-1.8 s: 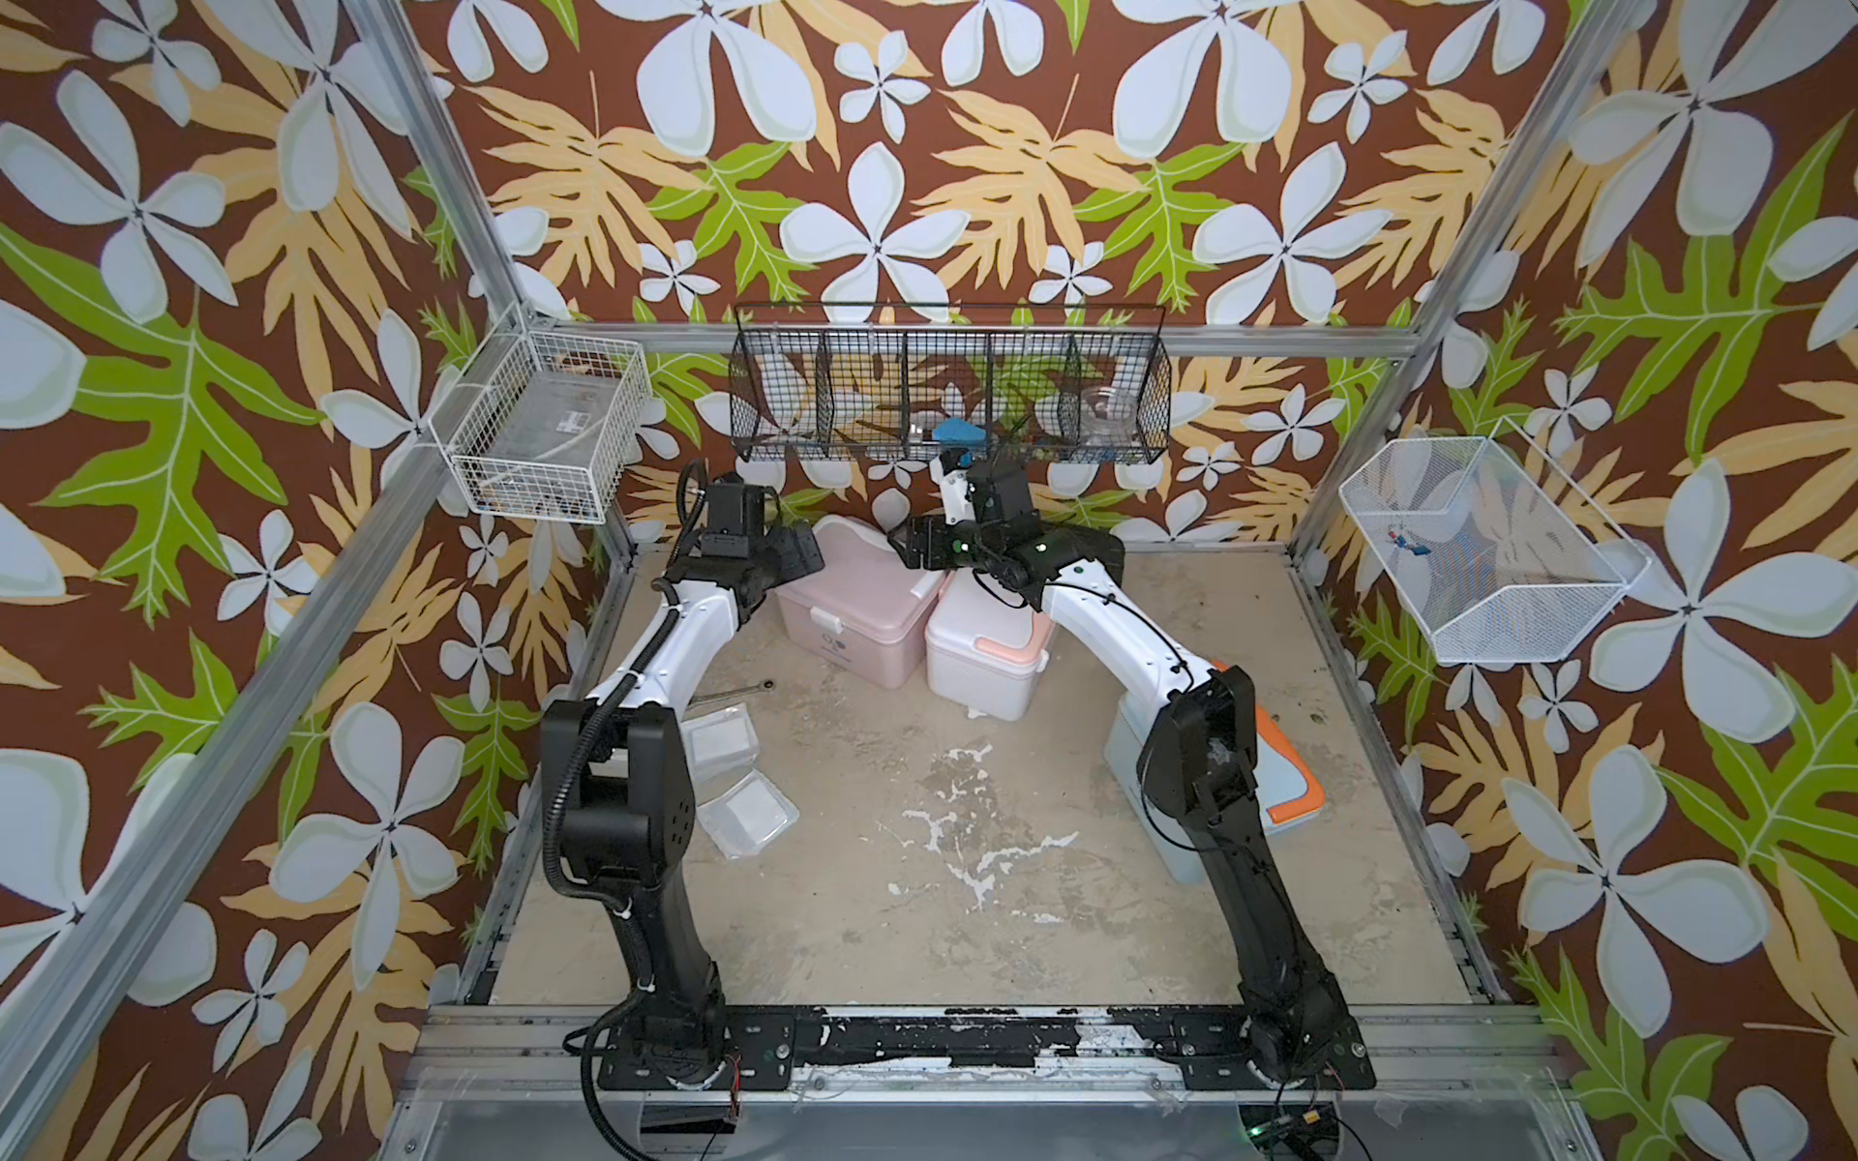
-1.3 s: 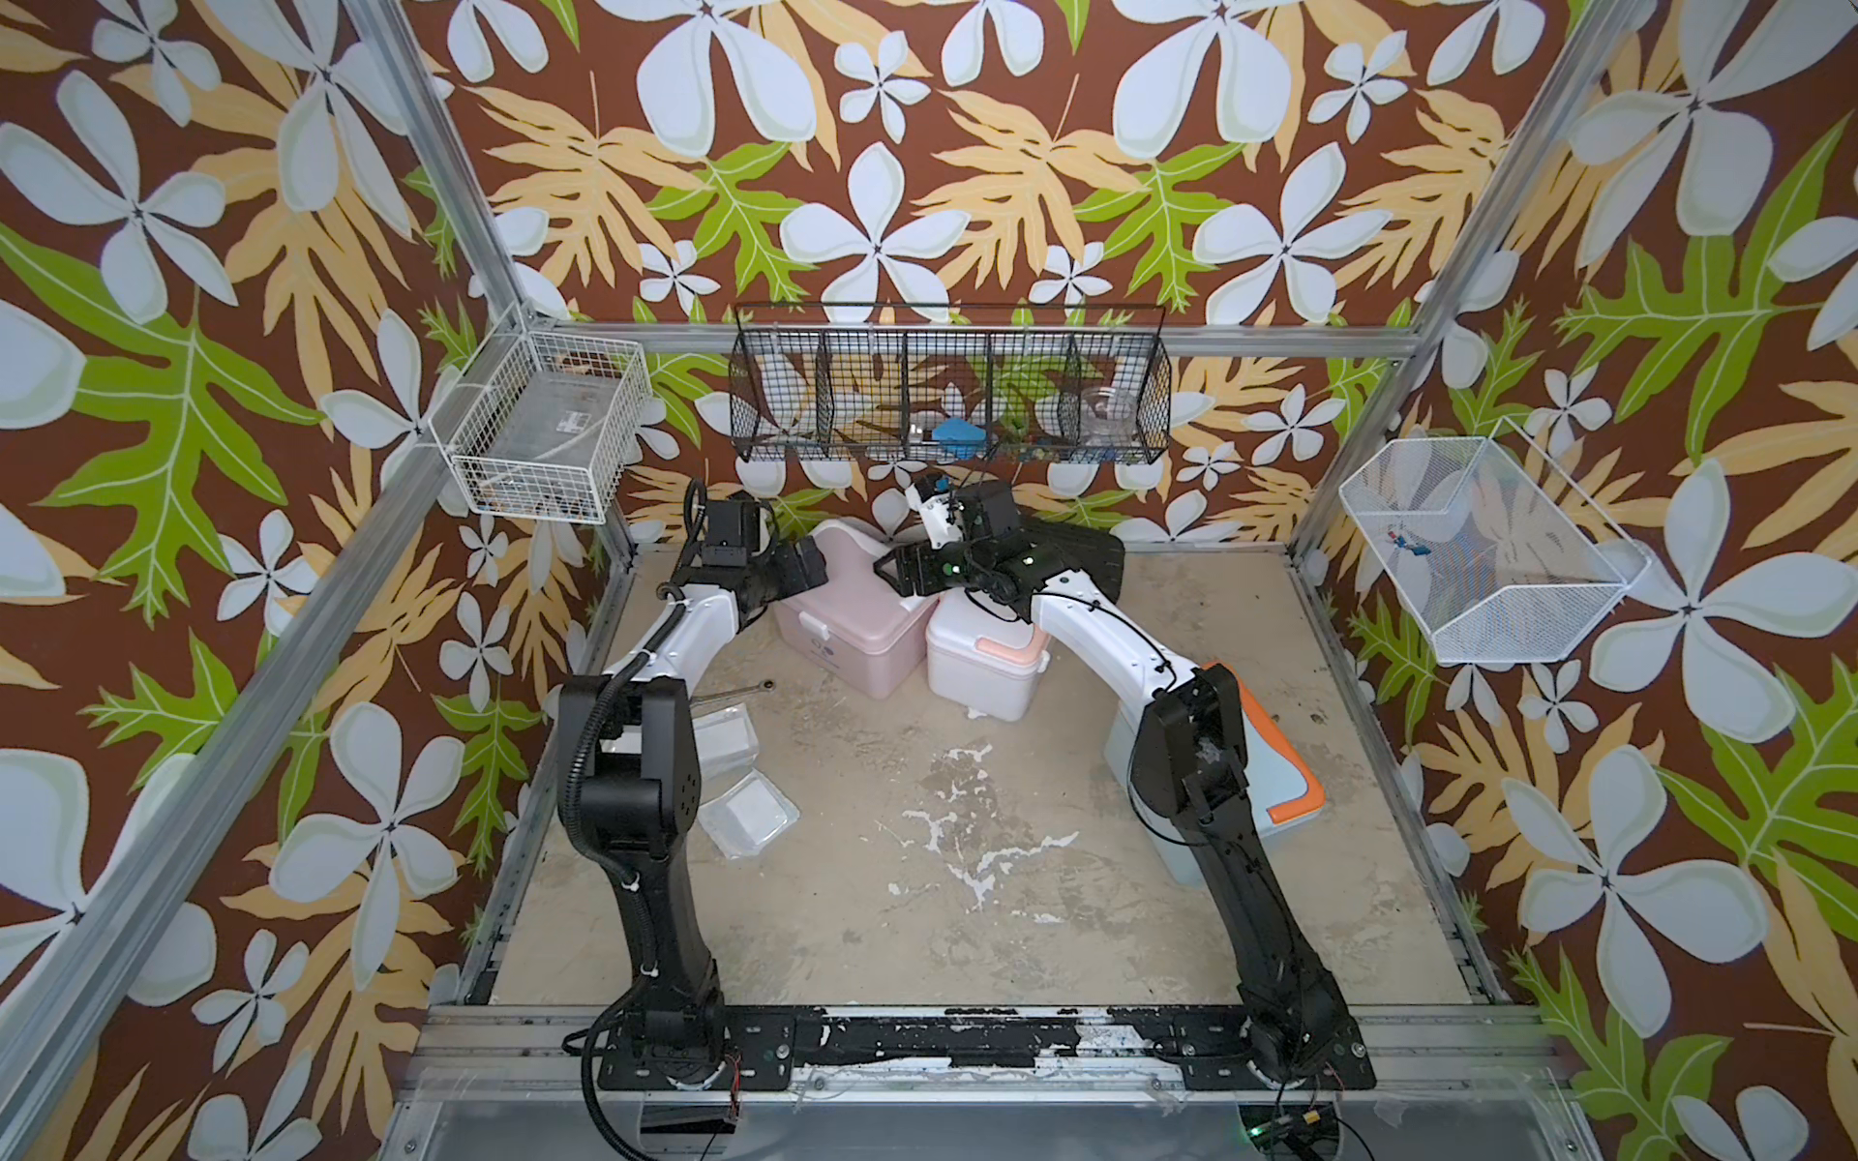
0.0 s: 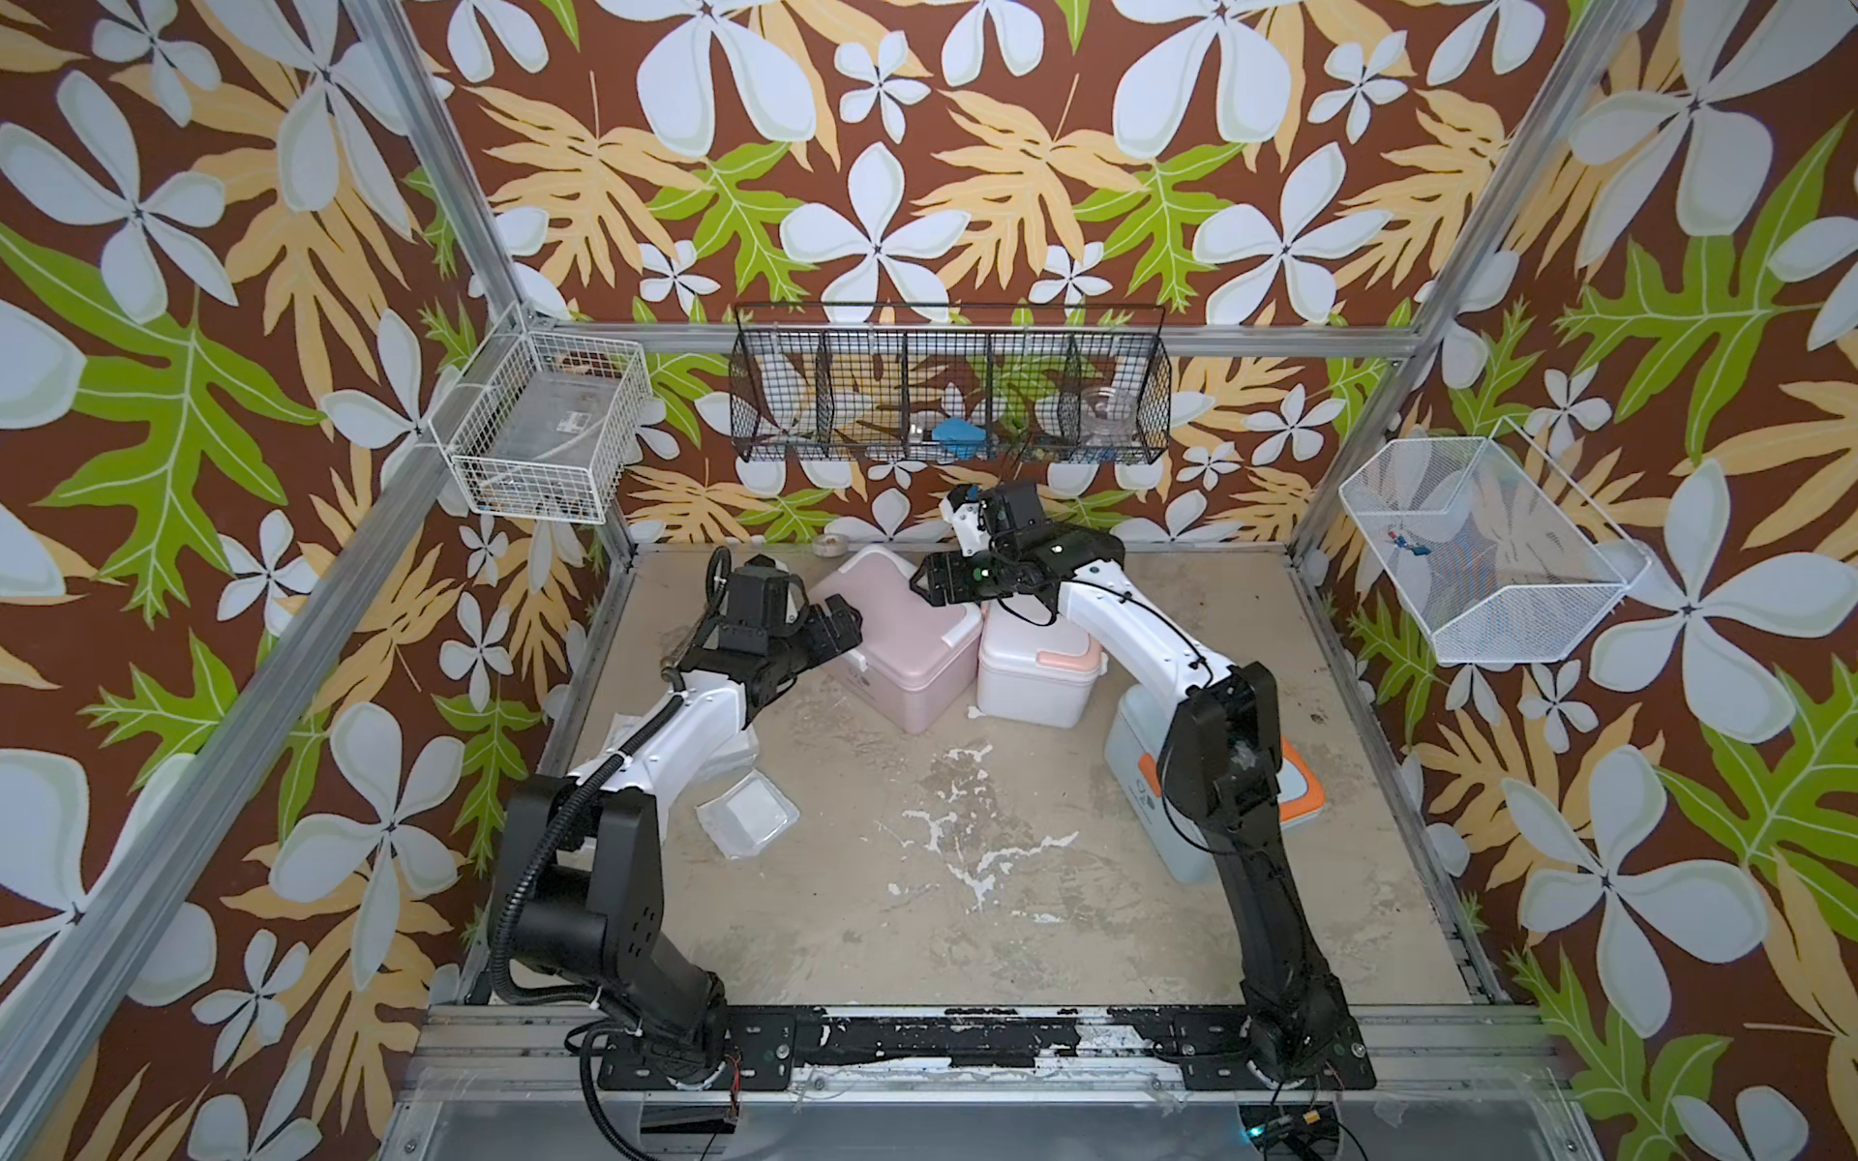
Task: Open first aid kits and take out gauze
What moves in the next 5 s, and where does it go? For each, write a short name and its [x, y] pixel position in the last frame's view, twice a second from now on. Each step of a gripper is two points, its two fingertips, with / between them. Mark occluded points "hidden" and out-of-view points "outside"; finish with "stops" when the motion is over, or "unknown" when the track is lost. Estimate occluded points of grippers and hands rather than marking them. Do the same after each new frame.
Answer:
pink first aid box: [900, 639] [902, 666] [967, 715] [988, 735] [985, 744] stops
white first aid box with orange trim: [1042, 633] [1054, 635] [1067, 636] [1075, 636] stops
robot's left gripper: [804, 646]/[859, 616] [826, 656]/[878, 629] [900, 696]/[957, 682] [920, 727]/[980, 713] [924, 746]/[967, 726] [931, 749]/[954, 727] [931, 751]/[942, 725] [933, 752]/[938, 724] [920, 745]/[920, 717] [898, 706]/[914, 684] [888, 741]/[942, 728]
robot's right gripper: [910, 582]/[952, 577] [906, 656]/[947, 646] [975, 706]/[1024, 699] [1030, 726]/[1088, 721] [1015, 748]/[1062, 739] [1015, 732]/[1066, 727] [996, 724]/[1052, 711] [990, 714]/[1046, 700] stops

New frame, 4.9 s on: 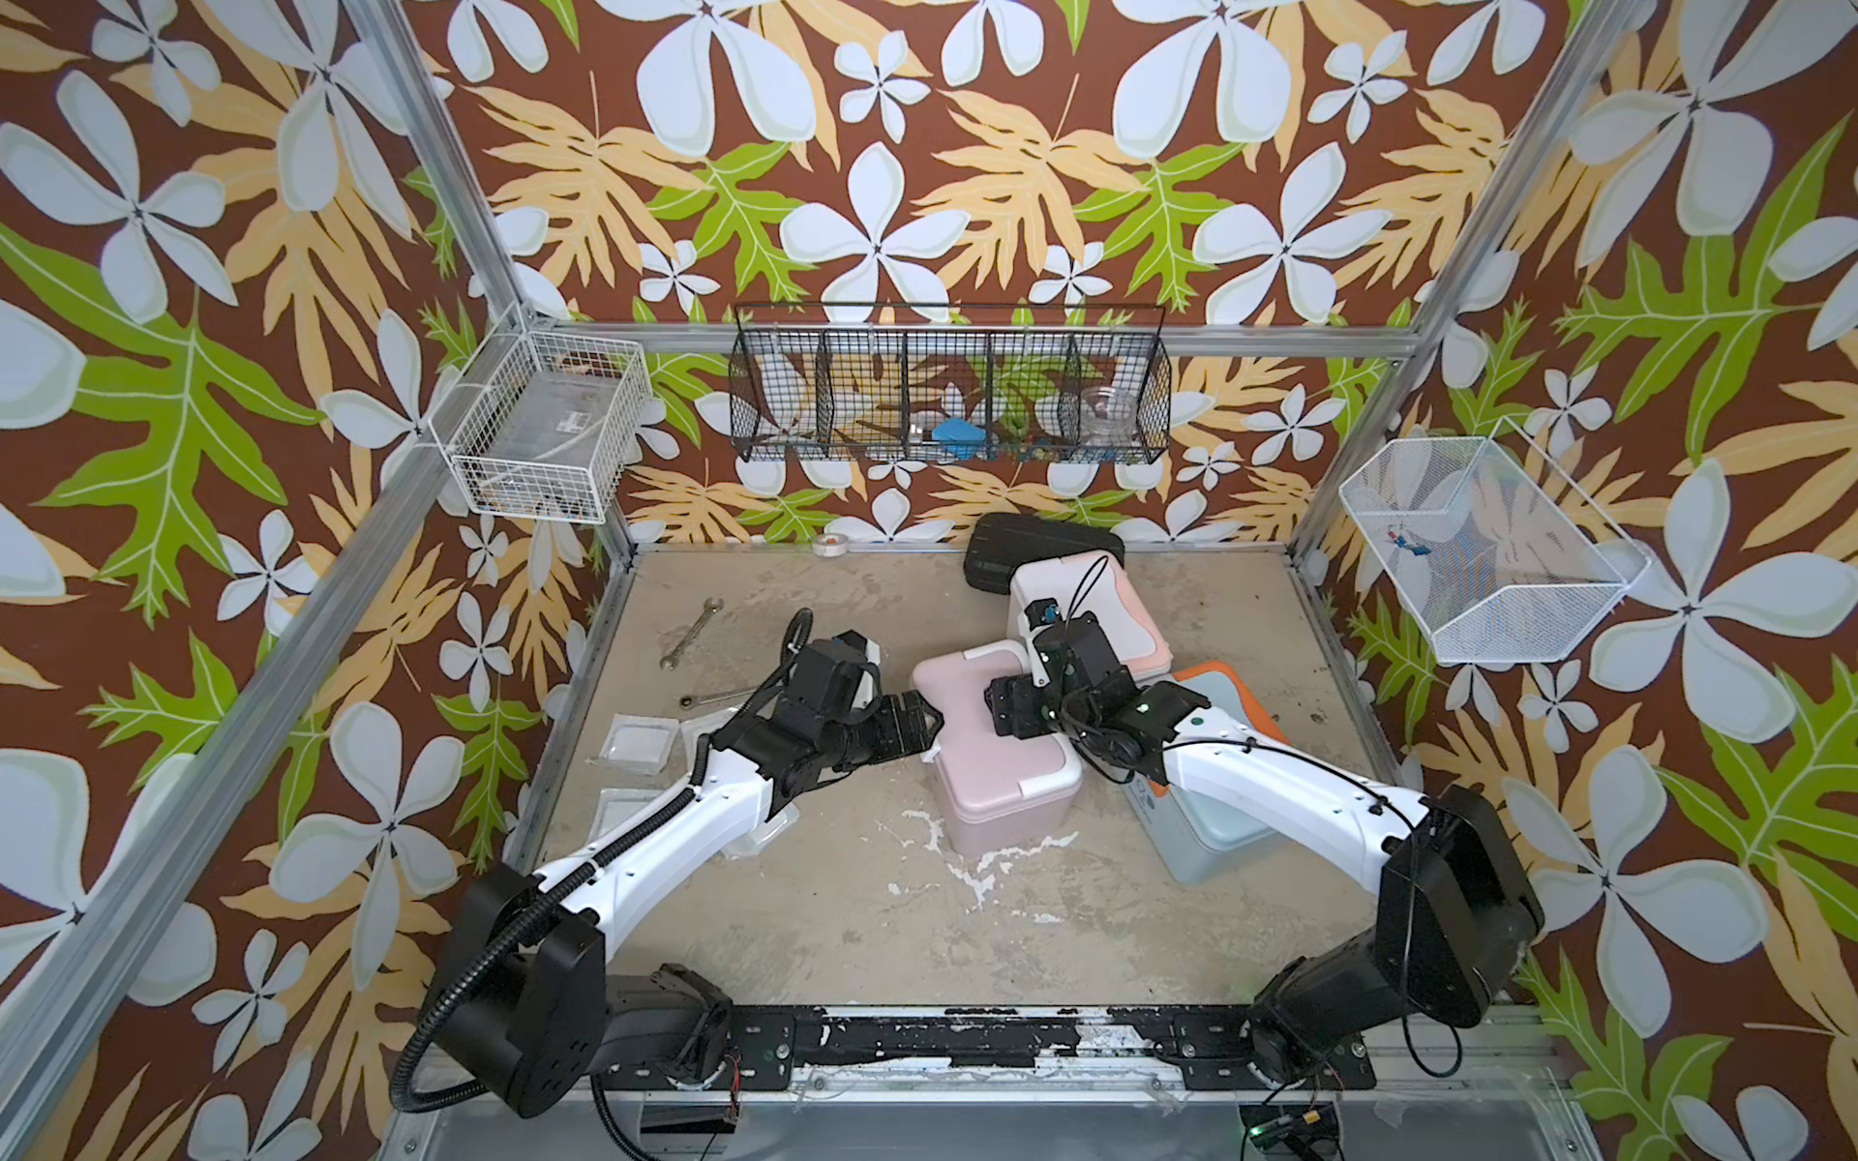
robot's left gripper: [890, 735]/[942, 720] [847, 768]/[901, 757] [870, 719]/[927, 704] [898, 728]/[952, 711] [919, 744]/[968, 724] [931, 744]/[975, 721] [918, 746]/[964, 722] [925, 746]/[969, 721] [927, 747]/[971, 723] [947, 731]/[985, 704] [1003, 699]/[1038, 674]
robot's right gripper: [991, 706]/[1046, 695] [992, 708]/[1047, 697] [1000, 726]/[1054, 714] [1032, 771]/[1083, 763] [1030, 773]/[1080, 766] [1021, 777]/[1068, 771] [1019, 779]/[1066, 773] [1017, 779]/[1064, 774] [1016, 779]/[1063, 774] [1007, 769]/[1057, 765] [1049, 718]/[1110, 715]

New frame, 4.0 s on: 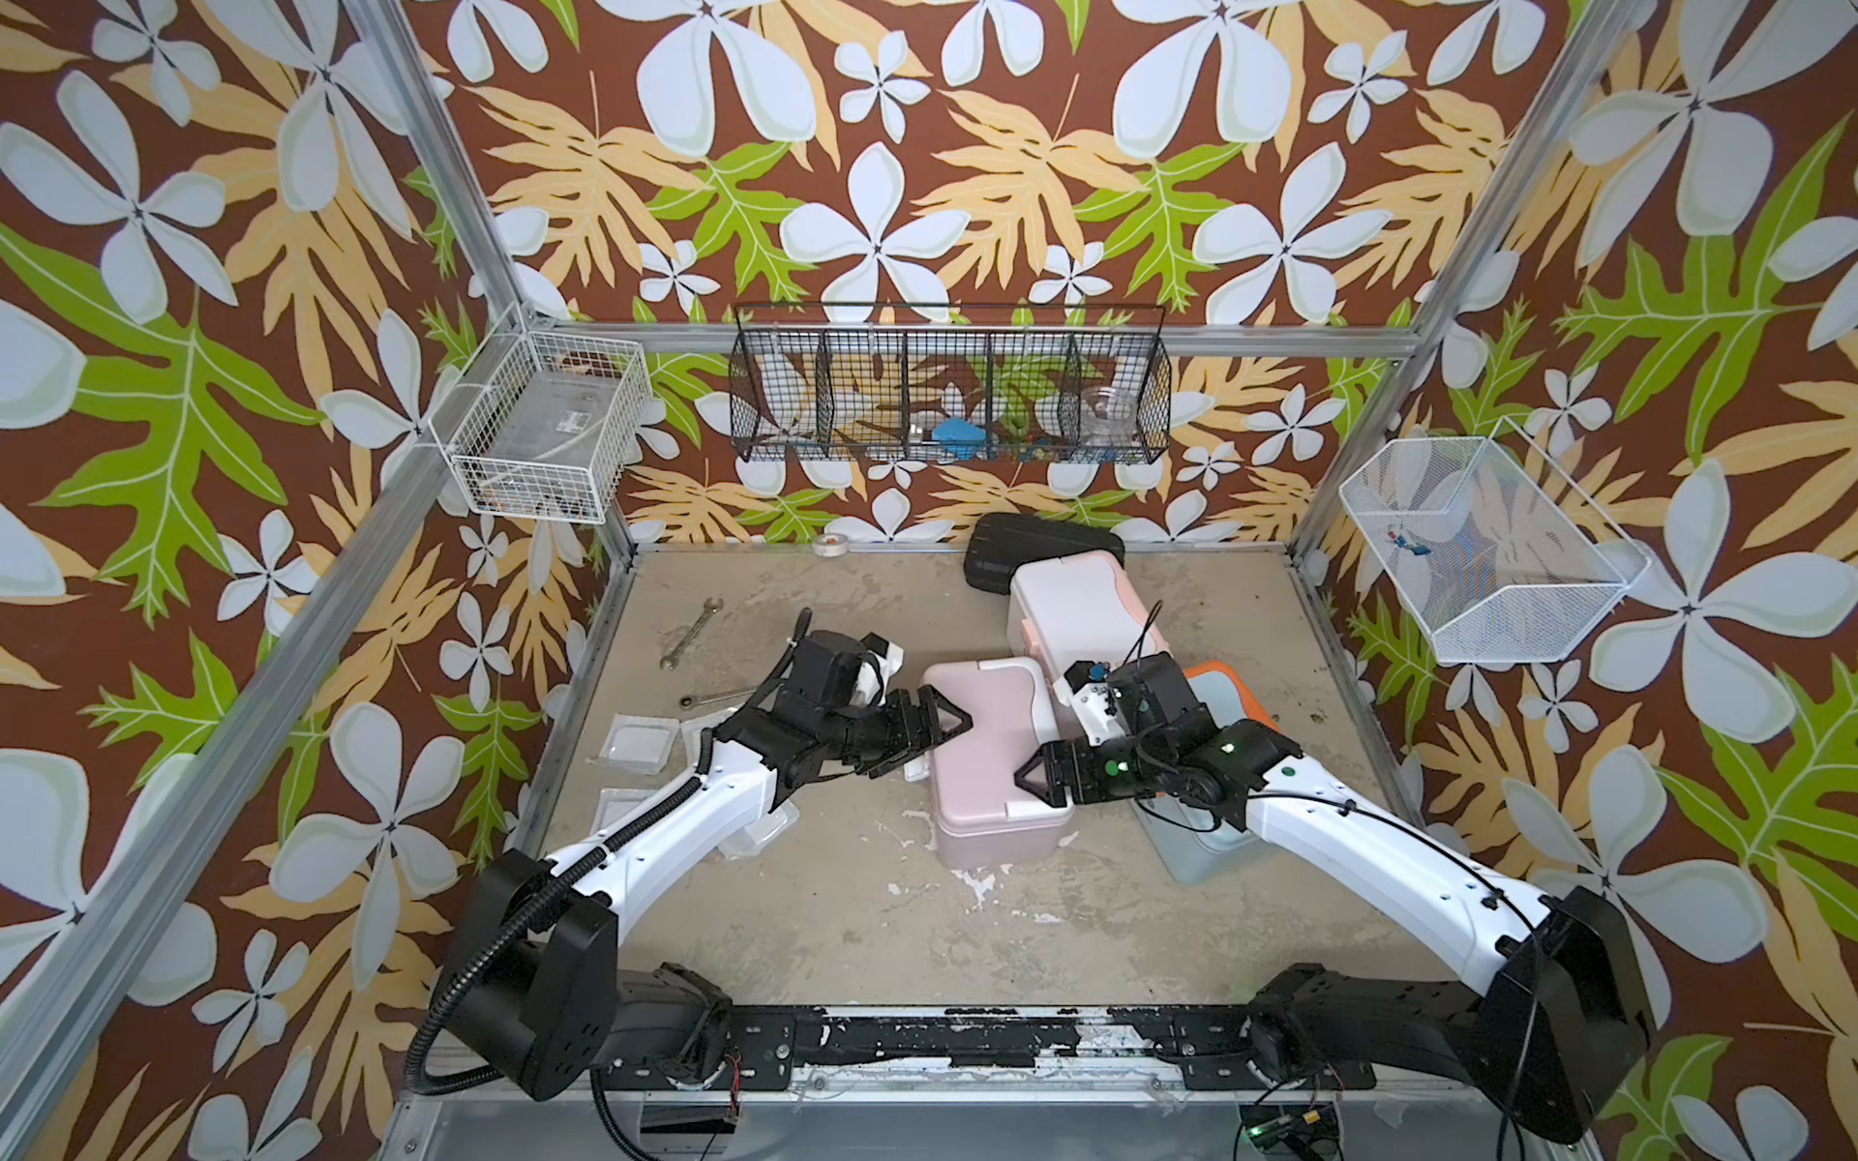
white gauze packet: hidden hidden hidden [1007, 726] [1000, 726] [996, 725] [996, 723] [996, 714] [966, 672] [832, 650] [825, 677]
robot's left gripper: [927, 747]/[971, 723] [947, 731]/[985, 704] [1003, 699]/[1038, 674] [1107, 693]/[1150, 672] [1089, 683]/[1142, 669] [961, 703]/[1017, 700] [960, 716]/[983, 716] [972, 719]/[975, 719] [965, 635]/[967, 635] [797, 643]/[799, 642] [789, 671]/[790, 669]
robot's right gripper: [1016, 779]/[1063, 774] [1007, 769]/[1057, 765] [1049, 718]/[1110, 715] [1089, 710]/[1147, 710] [1102, 725]/[1147, 726] [1107, 725]/[1152, 727] [1106, 730]/[1150, 732] [1105, 731]/[1149, 732] [1103, 732]/[1150, 733] [1092, 742]/[1144, 742] [1081, 748]/[1134, 747]

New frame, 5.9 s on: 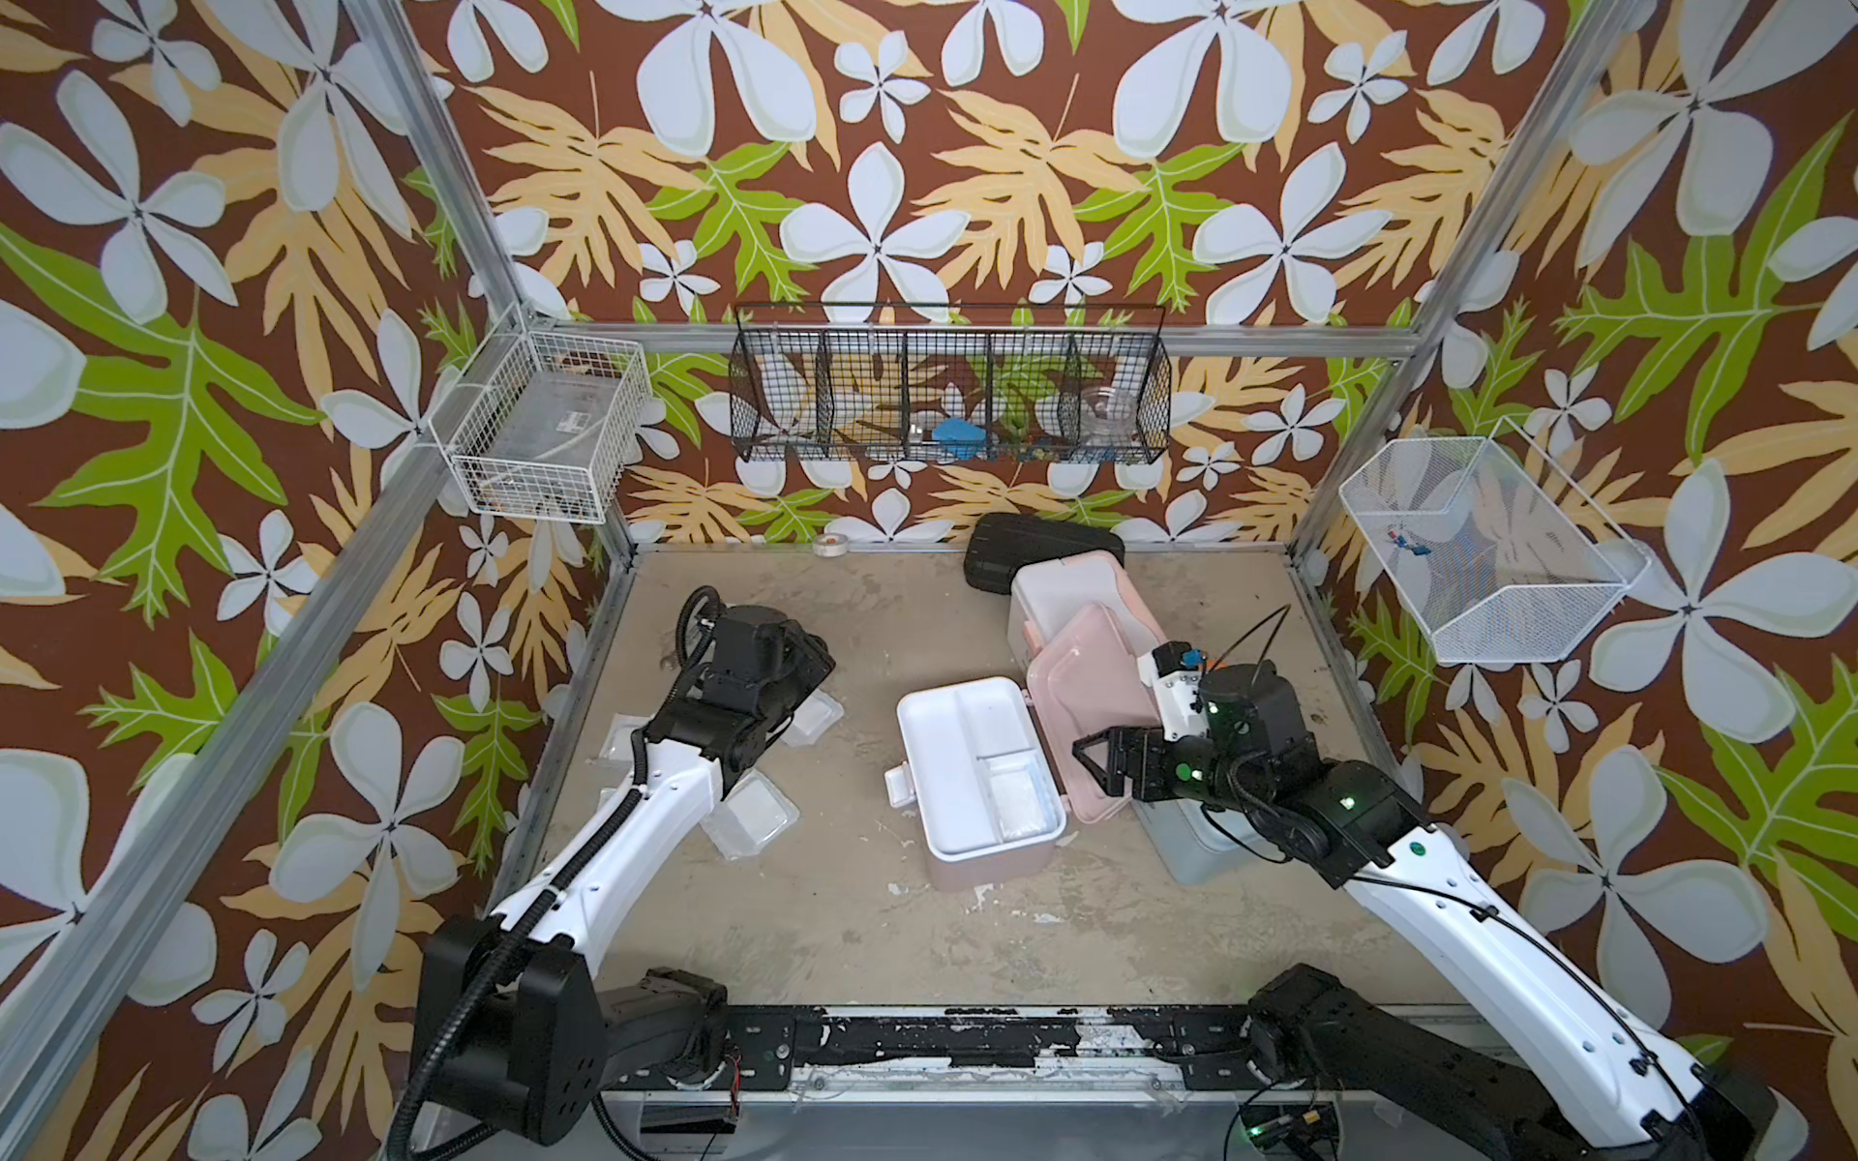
white gauze packet: [1016, 795] [1016, 795] [1016, 795] [1016, 795] [1016, 792] [996, 598] [863, 665] [822, 723] [828, 781] [830, 808] [830, 813]
robot's left gripper: [793, 675]/[822, 643] [941, 733]/[984, 719] [983, 792]/[1020, 788] [990, 799]/[1011, 798] [1009, 782]/[1011, 782] [968, 618]/[971, 617] [814, 625]/[817, 624] [800, 772]/[801, 770] [802, 809]/[804, 807] [797, 811]/[814, 786] [842, 737]/[882, 711]

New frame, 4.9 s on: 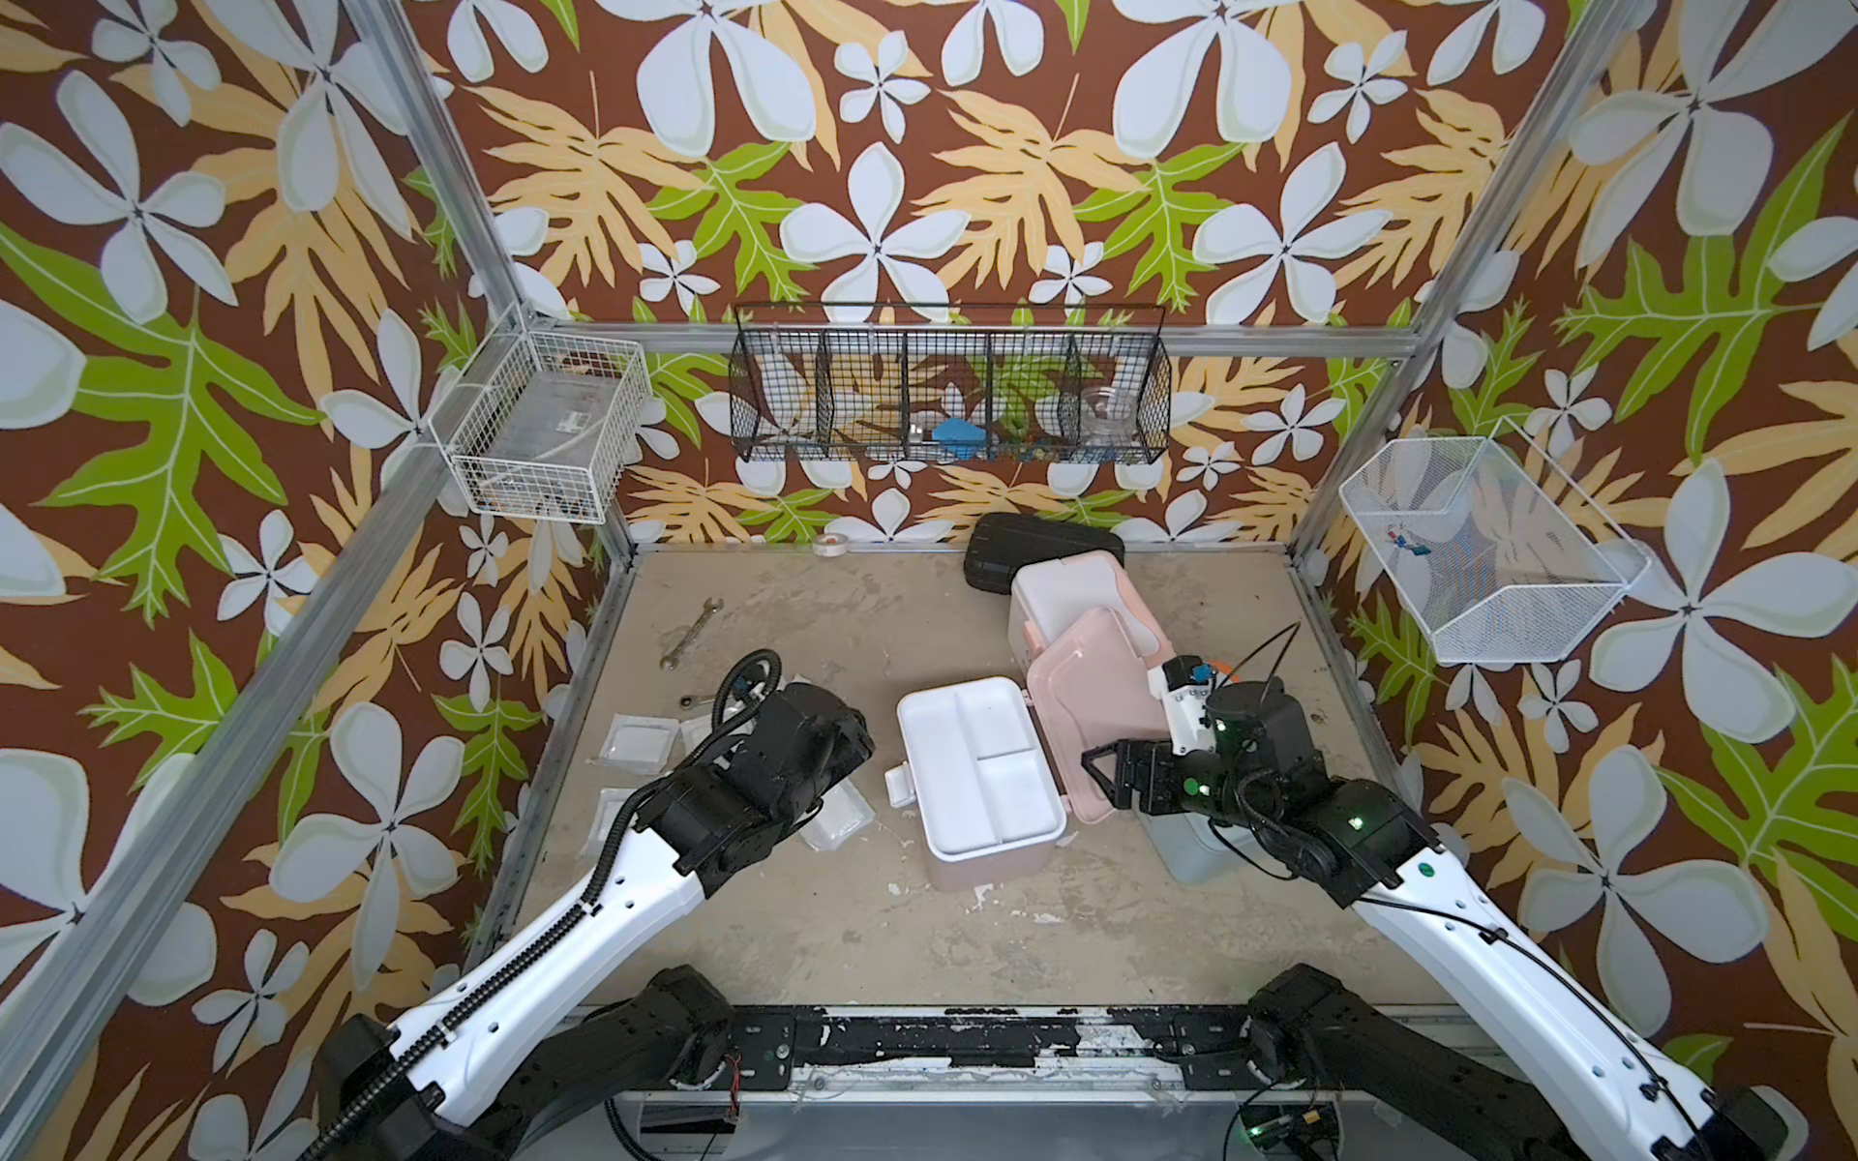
white divided tray: [981, 769] [981, 769] [981, 769] [981, 769] [963, 771] [951, 772] [953, 756] [908, 677] [779, 636] [729, 646] [832, 676]
robot's left gripper: [823, 749]/[860, 719] [931, 725]/[976, 716] [956, 738]/[992, 737] [956, 740]/[975, 741] [958, 740]/[961, 740] [960, 739]/[962, 739] [955, 734]/[958, 734] [946, 655]/[948, 654] [765, 586]/[767, 585] [710, 616]/[710, 614] [802, 606]/[804, 604]

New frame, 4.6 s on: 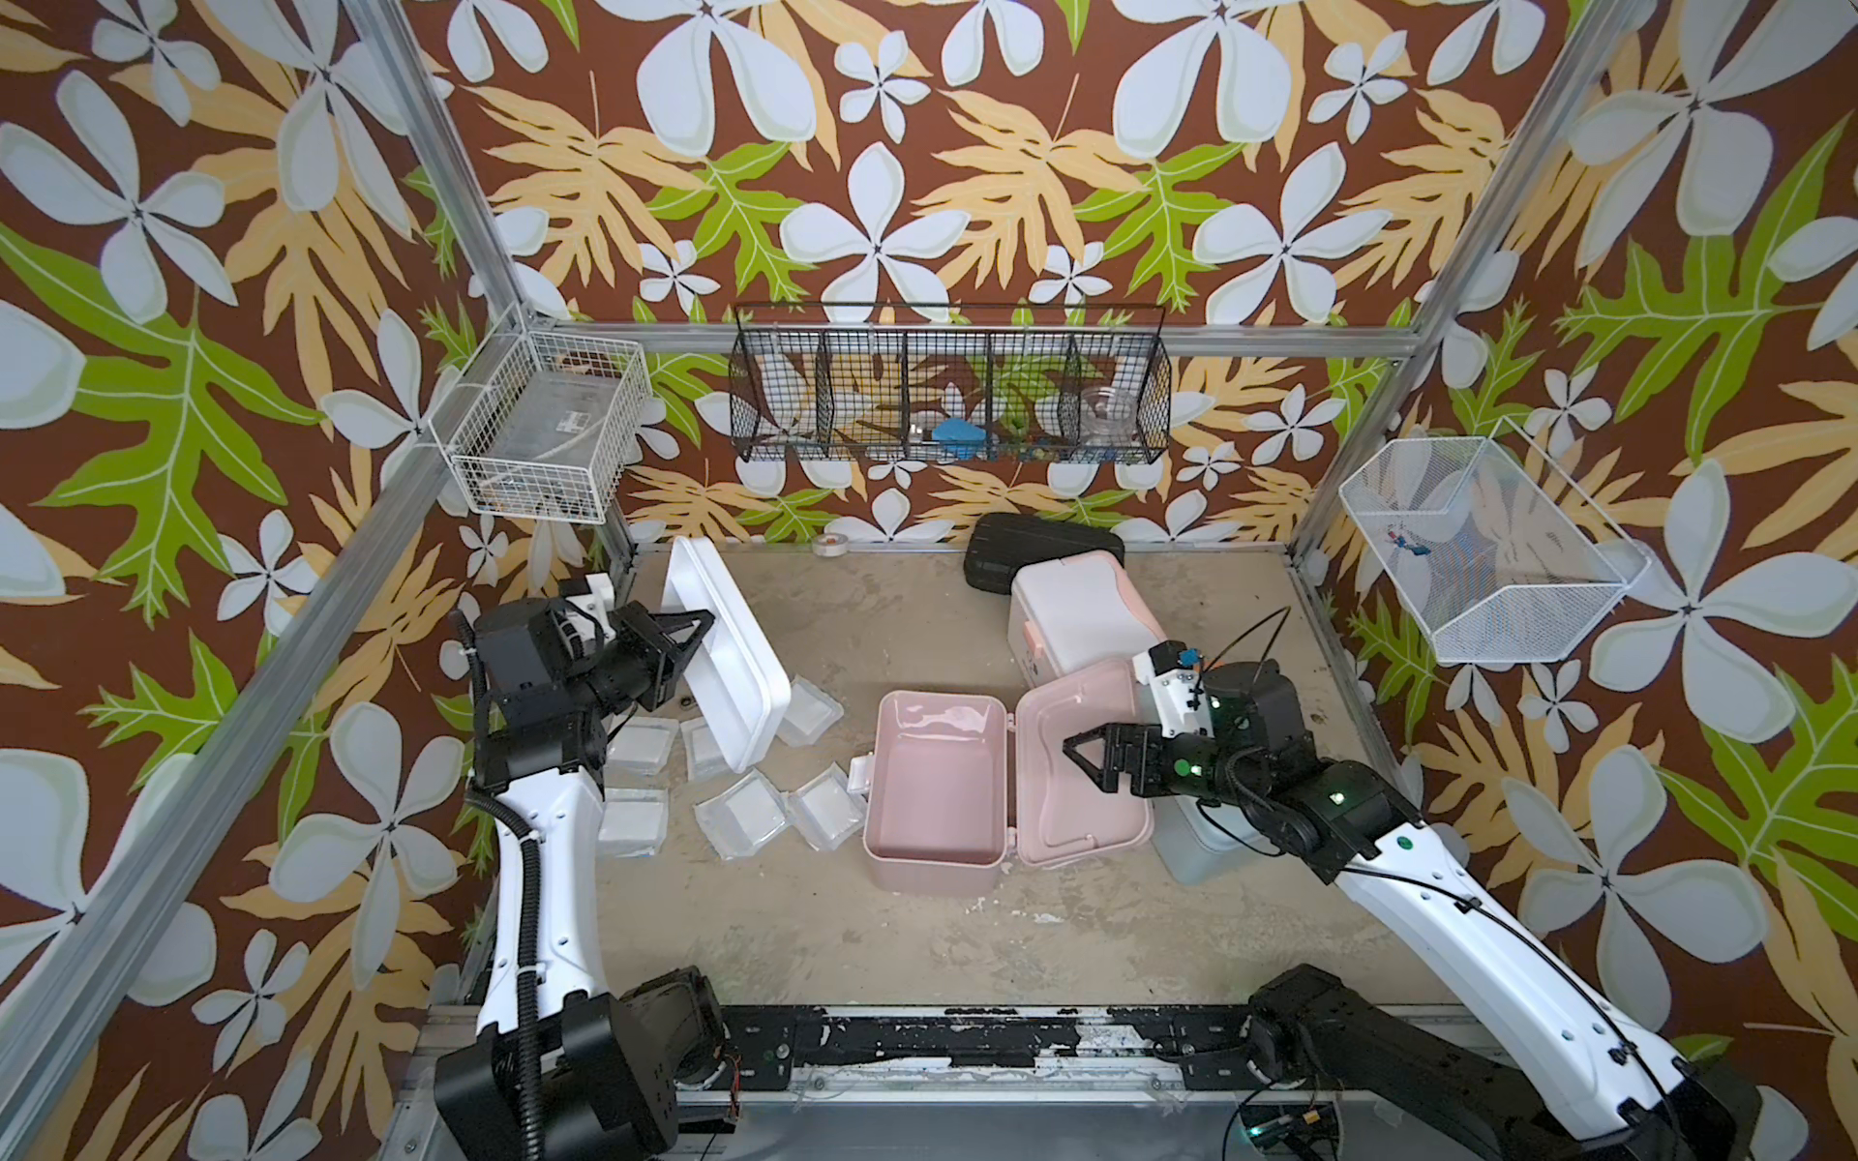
white divided tray: [726, 650] [871, 685] [912, 742] [934, 774] [940, 778] [943, 778] [943, 781] [955, 784] [1002, 798] hidden hidden
robot's left gripper: [710, 616]/[710, 614] [863, 644]/[865, 643] [917, 709]/[920, 709] [943, 735]/[945, 735] [943, 746]/[946, 746] [948, 739]/[951, 739] [933, 749]/[959, 751] [960, 757]/[989, 757] [1005, 760]/[1037, 752] [901, 719]/[946, 704] [865, 726]/[925, 708]
robot's right gripper: [1066, 745]/[1118, 745] [1069, 746]/[1121, 746] [1071, 748]/[1123, 748] [1072, 750]/[1125, 750] [1073, 753]/[1126, 752] [1075, 754]/[1129, 752] [1075, 754]/[1129, 751] [1074, 735]/[1127, 733] [1064, 725]/[1113, 720] [1024, 741]/[1066, 734] [1045, 749]/[1107, 746]

